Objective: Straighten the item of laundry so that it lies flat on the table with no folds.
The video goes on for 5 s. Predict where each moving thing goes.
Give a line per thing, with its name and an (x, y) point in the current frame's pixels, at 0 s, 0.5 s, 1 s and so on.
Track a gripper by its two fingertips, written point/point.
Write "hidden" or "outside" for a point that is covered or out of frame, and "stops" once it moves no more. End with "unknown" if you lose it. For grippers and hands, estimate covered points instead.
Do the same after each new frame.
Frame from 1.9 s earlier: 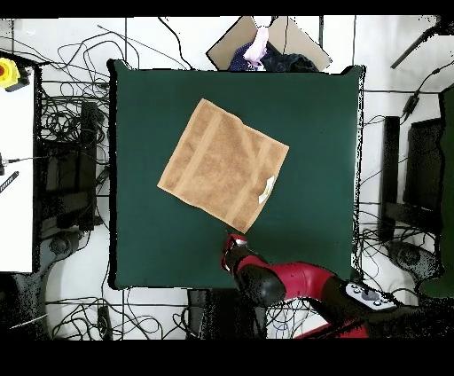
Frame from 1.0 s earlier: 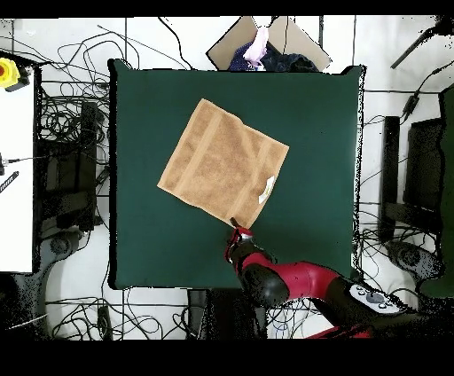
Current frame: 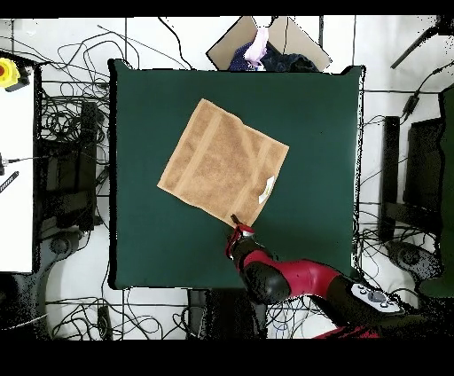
gripper: (223, 231)/(227, 221) (223, 228)/(227, 218) (223, 227)/(228, 217) (227, 222)/(227, 222) (227, 222)/(227, 222) (230, 219)/(230, 219) (229, 223)/(229, 223) (224, 221)/(224, 221) (223, 219)/(223, 219) (224, 225)/(230, 214) (226, 224)/(231, 214)

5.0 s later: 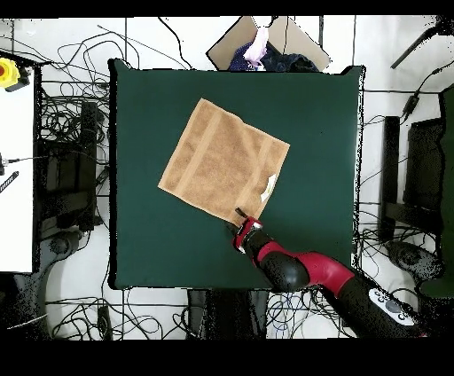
gripper: (226, 224)/(231, 213) (227, 220)/(231, 210) (233, 207)/(237, 197) (229, 208)/(233, 198) (217, 225)/(219, 215) (212, 233)/(214, 223) (218, 233)/(222, 223) (222, 226)/(226, 216) (226, 223)/(230, 213) (226, 222)/(230, 213) (225, 218)/(228, 209)

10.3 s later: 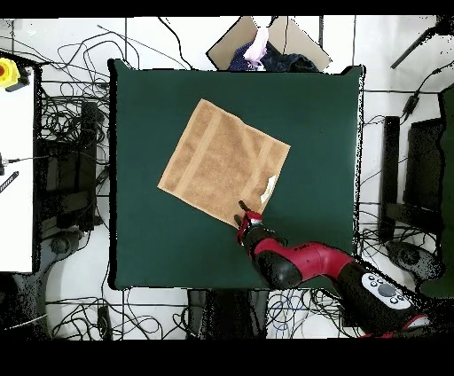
tan towel: (224, 166) (225, 167) (226, 168) (226, 171) (227, 172) (227, 173) (227, 173) (228, 176) (229, 180) stops
gripper: (233, 217)/(235, 207) (237, 218)/(240, 208) (239, 219)/(242, 209) (241, 221)/(244, 211) (241, 221)/(244, 211) (241, 223)/(244, 213) (241, 223)/(244, 213) (243, 225)/(245, 215) (246, 230)/(248, 219) stops

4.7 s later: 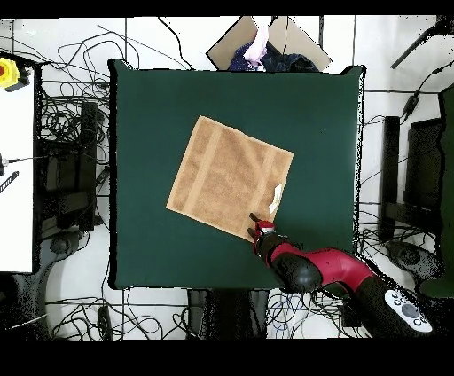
tan towel: (230, 180) (230, 181) (230, 181) (230, 181) (230, 181) (230, 181) (231, 182) (231, 182) (231, 182) (234, 187) (237, 190)
gripper: (246, 230)/(247, 220) (246, 230)/(245, 220) (246, 231)/(244, 221) (246, 231)/(243, 221) (247, 231)/(245, 221) (248, 231)/(247, 221) (248, 231)/(247, 221) (249, 231)/(248, 221) (249, 232)/(248, 221) (256, 234)/(255, 224) (261, 236)/(261, 225)

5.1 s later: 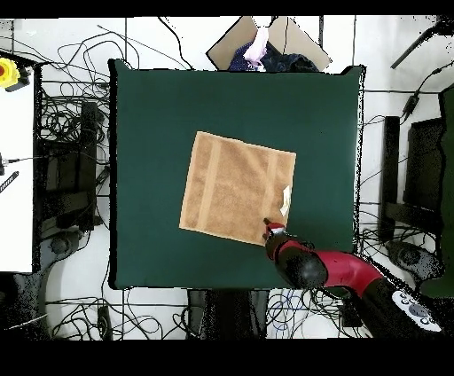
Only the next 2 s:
tan towel: (238, 190) (238, 192) (238, 192) (241, 194) (248, 201)
gripper: (263, 236)/(263, 226) (264, 236)/(263, 226) (264, 237)/(264, 226) (274, 239)/(274, 228) (315, 250)/(317, 239)

